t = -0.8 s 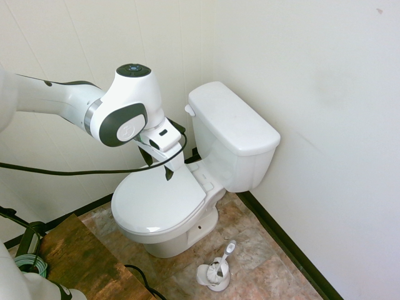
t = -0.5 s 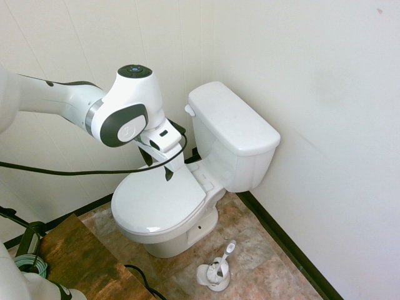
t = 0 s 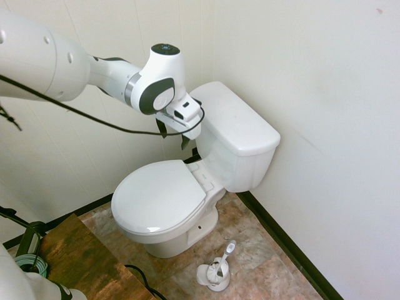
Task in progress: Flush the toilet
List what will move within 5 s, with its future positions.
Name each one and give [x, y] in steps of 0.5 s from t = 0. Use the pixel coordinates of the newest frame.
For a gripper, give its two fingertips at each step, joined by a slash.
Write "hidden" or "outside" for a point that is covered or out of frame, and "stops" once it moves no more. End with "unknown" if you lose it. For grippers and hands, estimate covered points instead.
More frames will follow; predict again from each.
robot gripper: [164, 138]/[182, 150] [167, 118]/[185, 127] [171, 112]/[187, 120] [174, 109]/[189, 117] [178, 106]/[189, 114] [182, 105]/[189, 110] [185, 105]/[188, 108] [186, 107]/[188, 108] [187, 111]/[188, 111] [187, 112]/[188, 112] [182, 110]/[184, 111]

